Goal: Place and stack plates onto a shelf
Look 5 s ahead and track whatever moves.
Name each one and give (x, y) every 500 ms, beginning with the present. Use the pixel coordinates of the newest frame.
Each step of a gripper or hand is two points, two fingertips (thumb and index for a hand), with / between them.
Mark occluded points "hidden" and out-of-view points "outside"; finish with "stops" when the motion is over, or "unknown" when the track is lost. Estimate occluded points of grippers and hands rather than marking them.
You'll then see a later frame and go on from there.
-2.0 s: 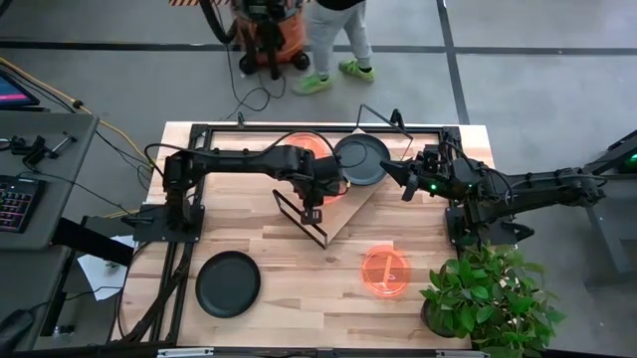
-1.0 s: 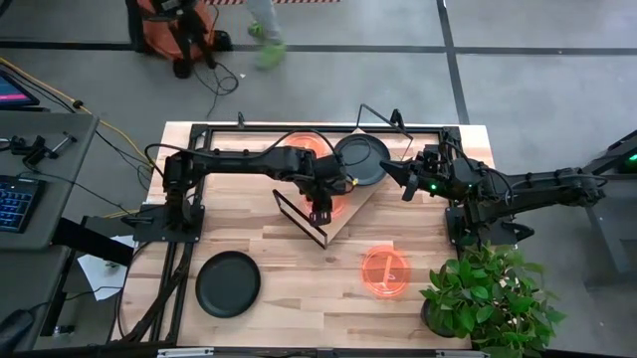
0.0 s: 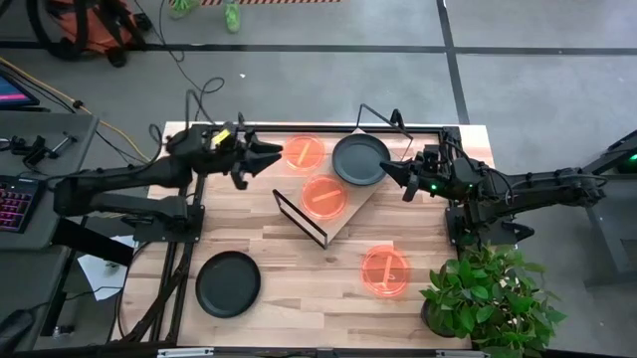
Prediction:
translucent orange plate: (385, 271) (385, 271) (385, 271) (385, 271) (384, 273) (373, 275) (370, 275) (369, 274) (364, 265) (359, 256) (353, 245)
robot's right gripper: (381, 164)/(381, 164) (381, 211)/(382, 210) (412, 258)/(418, 254) (403, 262)/(409, 258) (401, 262)/(405, 260) (393, 259)/(393, 259) (392, 257)/(392, 257) (382, 258)/(389, 254) (378, 261)/(379, 261) (377, 259)/(377, 259) (370, 224)/(370, 224)

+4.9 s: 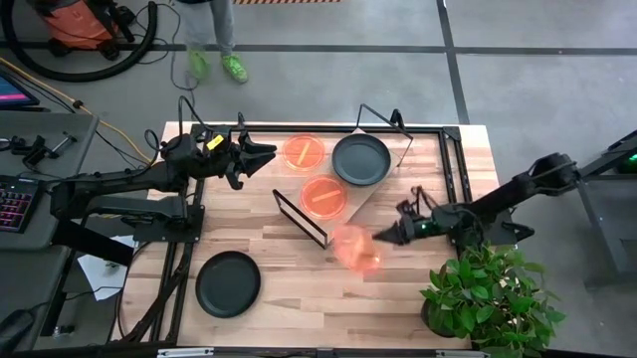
translucent orange plate: (355, 249) (345, 230) (334, 212) (323, 194) stops
hand on the right: outside outside outside (215, 65)/(212, 73) (231, 55)/(229, 64) (238, 32)/(236, 41) (231, 8)/(228, 16) (254, 4)/(250, 11) (299, 7)/(295, 13) (361, 14)/(357, 25) (417, 25)/(412, 34)
robot's left gripper: (276, 148)/(274, 153) (275, 147)/(274, 153) (275, 147)/(273, 152) (274, 146)/(273, 152) (273, 142)/(273, 147) (277, 120)/(283, 122) (280, 143)/(286, 143) (278, 154)/(285, 154) (282, 154)/(288, 154) (279, 152)/(279, 152) (274, 126)/(274, 126)
robot's right gripper: (374, 239)/(374, 239) (360, 188)/(360, 188) (347, 186)/(347, 186) (344, 188)/(348, 189) (350, 173)/(361, 171) (365, 164)/(377, 161) (367, 169)/(379, 167) stops

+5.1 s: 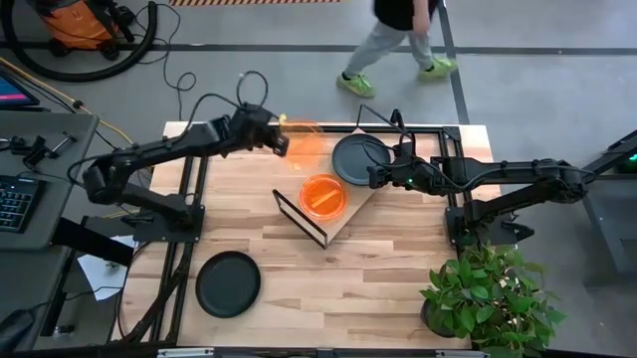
translucent orange plate: (301, 144) (320, 185) (322, 188) (323, 193) stops
hand on the right: (428, 27)/(423, 36) (502, 6)/(496, 14) (581, 10)/(574, 18) (615, 20)/(606, 27) (604, 31)/(594, 37) outside outside outside outside outside outside
robot's left gripper: (280, 132)/(280, 132) (305, 170)/(305, 170) (307, 176)/(307, 176) (305, 175)/(309, 178) (297, 153)/(302, 158) (268, 185)/(269, 191) (269, 203)/(268, 211) (264, 224)/(262, 233) (264, 244)/(262, 253) (256, 258)/(253, 265) (252, 257)/(248, 264)

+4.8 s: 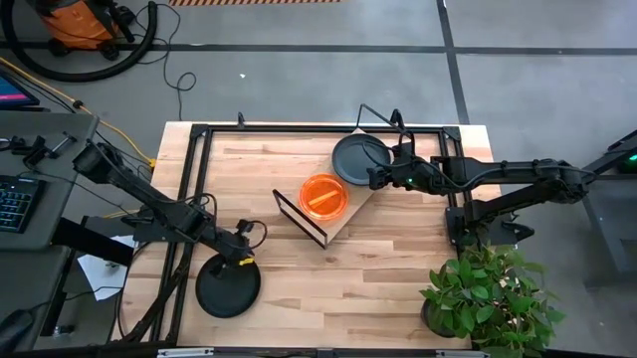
black plate: (228, 284) (228, 284) (238, 291) (231, 295) (299, 173) (328, 154) (355, 147) (359, 153) (361, 159) stops
robot's left gripper: (253, 257)/(249, 264) (251, 257)/(247, 263) (254, 262)/(253, 263) (247, 258)/(247, 258) (282, 142)/(282, 142) (317, 126)/(317, 126) (331, 133)/(331, 133) (334, 132)/(337, 134) (332, 115)/(339, 119) (288, 109)/(290, 116) (258, 144)/(257, 151)
robot's right gripper: (368, 170)/(380, 168) (368, 170)/(380, 168) (368, 170)/(380, 168) (368, 171)/(380, 169) (359, 167)/(369, 164) (379, 144)/(384, 139) (375, 147)/(382, 141) stops

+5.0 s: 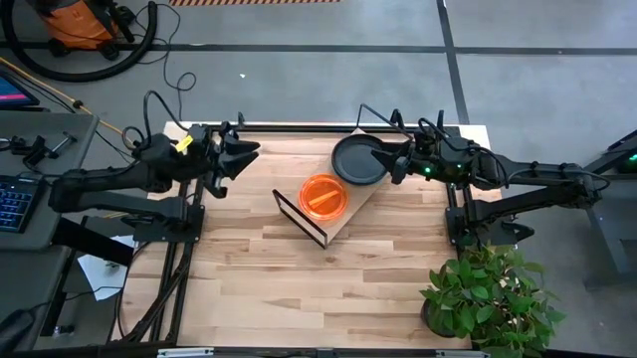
robot's left gripper: (258, 144)/(257, 151) (258, 146)/(257, 153) (266, 193)/(266, 193) (246, 189)/(246, 190) (244, 198)/(244, 198) (248, 202)/(248, 202) (251, 205)/(251, 205) (251, 205)/(251, 205) (251, 205)/(251, 205) (249, 205)/(249, 205) (250, 210)/(250, 210)
robot's right gripper: (373, 151)/(380, 146) (372, 153)/(379, 147) (372, 153)/(379, 148) (372, 154)/(378, 148) (370, 162)/(375, 155) (370, 162)/(375, 155) (383, 178)/(386, 172) (401, 196)/(401, 196) (400, 208)/(400, 208) stops

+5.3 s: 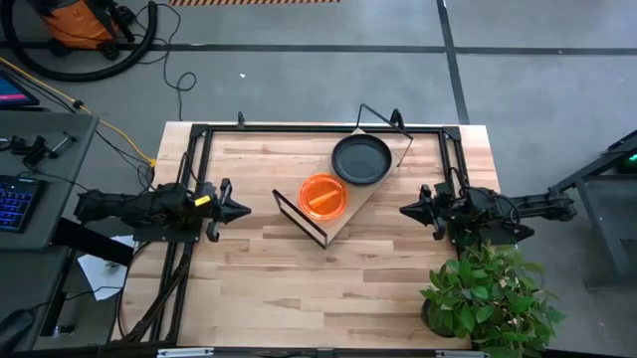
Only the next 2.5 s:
hand on the left: outside outside outside (5, 313)/(34, 310) (0, 315)/(17, 307) (0, 320)/(15, 314)

